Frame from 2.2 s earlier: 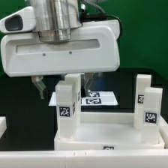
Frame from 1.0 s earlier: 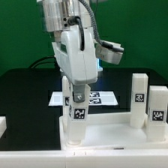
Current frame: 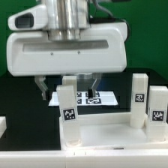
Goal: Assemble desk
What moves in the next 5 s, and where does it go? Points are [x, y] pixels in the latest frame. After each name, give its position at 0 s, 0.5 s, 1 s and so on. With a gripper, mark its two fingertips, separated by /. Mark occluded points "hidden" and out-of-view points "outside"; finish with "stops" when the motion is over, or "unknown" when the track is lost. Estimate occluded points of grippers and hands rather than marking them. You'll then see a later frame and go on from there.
white desk leg: [69, 115] [71, 115] [72, 115] [74, 115] [74, 115] [73, 115] [74, 115] stops
gripper: [54, 101]/[89, 101] [61, 100]/[78, 100] [64, 100]/[76, 101] [72, 99]/[75, 102] [56, 100]/[81, 103] [54, 101]/[89, 101] [64, 100]/[85, 100] [70, 100]/[76, 103] [70, 100]/[74, 104] [59, 99]/[87, 101] [57, 100]/[92, 96]

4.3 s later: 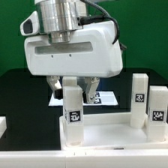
white desk leg: [74, 116] [74, 116] [74, 116] [73, 116] [71, 117] [68, 117] [67, 117] [67, 117] [67, 117] [69, 116] [71, 116]
white desk leg: [139, 101] [139, 101] [139, 101] [139, 101] [139, 101] [138, 102] [138, 102] [138, 102] [139, 102] [142, 102] [144, 102]
white desk leg: [157, 114] [157, 114] [157, 114] [157, 114] [156, 115] [154, 116] [154, 116] [154, 116] [154, 116] [157, 116] [158, 116]
white desk top: [114, 133] [114, 133] [114, 133] [114, 133] [113, 133] [111, 134] [110, 134] [110, 134] [111, 134] [113, 134] [114, 134]
gripper: [62, 99]/[85, 102] [56, 100]/[91, 98] [64, 100]/[85, 98] [68, 99]/[78, 101] [70, 97]/[71, 101] [73, 96]/[67, 101] [70, 97]/[85, 103] [58, 102]/[87, 105] [66, 102]/[77, 105] [75, 101]/[73, 105] [76, 101]/[77, 106]

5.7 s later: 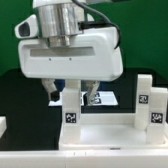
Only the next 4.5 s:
white desk leg: [72, 117] [72, 117] [73, 117] [75, 118] [75, 118] stops
white desk leg: [157, 116] [158, 116] [159, 115] [159, 115] [159, 115] [159, 115] [159, 115] [159, 115] [160, 116] [160, 117]
gripper: [59, 101]/[86, 104] [57, 102]/[82, 103] [64, 101]/[74, 104] [69, 101]/[70, 105] [75, 101]/[66, 106] [76, 100]/[85, 108] [62, 100]/[88, 105] [64, 102]/[84, 105] [68, 101]/[73, 105] [71, 101]/[69, 106]

